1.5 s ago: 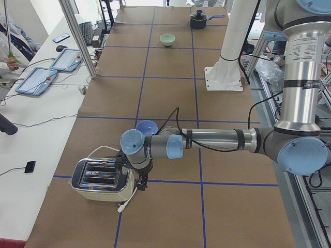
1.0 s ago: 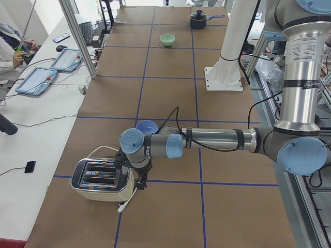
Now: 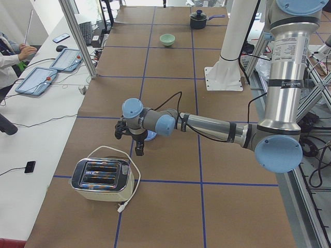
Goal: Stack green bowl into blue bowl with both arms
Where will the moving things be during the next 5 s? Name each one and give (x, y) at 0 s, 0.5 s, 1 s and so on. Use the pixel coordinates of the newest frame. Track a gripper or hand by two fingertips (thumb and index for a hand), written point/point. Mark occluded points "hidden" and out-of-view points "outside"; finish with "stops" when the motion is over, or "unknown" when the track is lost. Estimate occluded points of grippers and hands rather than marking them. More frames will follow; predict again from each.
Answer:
blue bowl: (146, 129) (146, 129) (146, 129) (146, 129) (146, 129) (146, 129) hidden hidden hidden hidden (142, 91)
hand on the left: (31, 48)/(37, 50) (36, 48)/(42, 50) (41, 48)/(47, 50) (47, 47)/(53, 48) (53, 43)/(58, 45) (59, 39)/(64, 42) stops
hand on the right: (23, 45)/(26, 47) (27, 43)/(30, 46) (30, 41)/(34, 44) outside outside outside outside outside outside outside outside
robot's left gripper: (142, 154)/(144, 139) (140, 142)/(142, 129) (138, 144)/(141, 130) (141, 145)/(143, 131) (142, 144)/(143, 134) (143, 142)/(144, 137) (144, 141)/(145, 137) (145, 139)/(145, 139) (146, 130)/(146, 130) (143, 114)/(143, 113) (145, 97)/(145, 96)
robot's right gripper: (164, 7)/(164, 4) (160, 10)/(159, 6) (162, 16)/(160, 13) (163, 22)/(160, 19) (163, 25)/(160, 22) (163, 26)/(161, 23) (164, 27)/(161, 24) (164, 27)/(161, 24) (163, 28)/(161, 25) (163, 31)/(161, 28) (164, 33)/(162, 31)

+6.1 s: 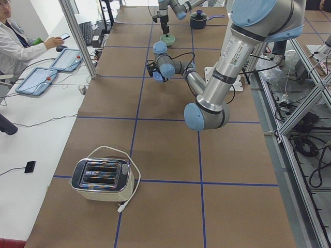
robot's left gripper: (164, 82)/(164, 81) (165, 80)/(165, 79) (165, 79)/(164, 78) (165, 79)/(165, 79) (165, 80)/(165, 80) (166, 80)/(164, 76) (162, 76)/(160, 70) (159, 75)/(156, 69) stops

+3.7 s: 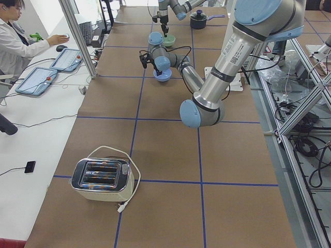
green bowl: (168, 40) (167, 40) (167, 39) (166, 39) (161, 39) (157, 39) (155, 43) (156, 52) (159, 62) (162, 68) (162, 69)
robot's left gripper: (158, 75)/(155, 69) (158, 76)/(155, 70) (158, 77)/(156, 70) (158, 77)/(155, 71) (155, 79)/(152, 72) (148, 90)/(147, 83) (142, 101)/(142, 94) (136, 113)/(138, 106) (134, 120)/(137, 113) stops
robot's right gripper: (166, 37)/(165, 36) (165, 37)/(165, 36) (165, 37)/(165, 36) (164, 36)/(164, 36) (161, 33)/(161, 33) (156, 33)/(156, 33) (153, 39)/(153, 39) (155, 50)/(155, 50) (159, 59)/(159, 59) (161, 63)/(161, 63) (161, 64)/(160, 64)

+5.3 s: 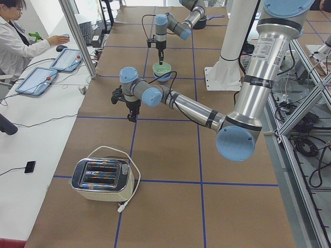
robot's left gripper: (134, 122)/(138, 114) (135, 122)/(138, 114) (135, 122)/(138, 115) (134, 122)/(138, 114) (134, 122)/(138, 115) (134, 123)/(138, 115) (134, 123)/(138, 115) (134, 124)/(138, 116) (134, 125)/(138, 115) (132, 126)/(136, 114) (126, 131)/(131, 118)
robot's right gripper: (160, 64)/(160, 64) (160, 65)/(160, 65) (160, 66)/(160, 65) (160, 66)/(160, 65) (160, 66)/(160, 65) (161, 67)/(160, 63) (162, 66)/(159, 61) (161, 66)/(159, 60) (159, 60)/(156, 57) (153, 48)/(151, 44) (153, 28)/(152, 22)

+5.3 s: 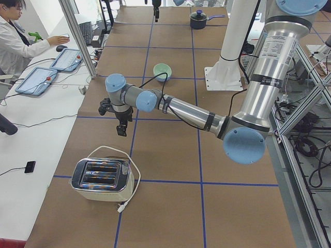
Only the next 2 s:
robot's left gripper: (125, 137)/(130, 123) (126, 160)/(131, 143) (130, 176)/(135, 158) (132, 179)/(137, 160) (132, 179)/(137, 160)
robot's right gripper: (156, 20)/(155, 14) (160, 16)/(159, 9) (166, 10)/(165, 5) (169, 6)/(169, 1) (169, 5)/(169, 0)

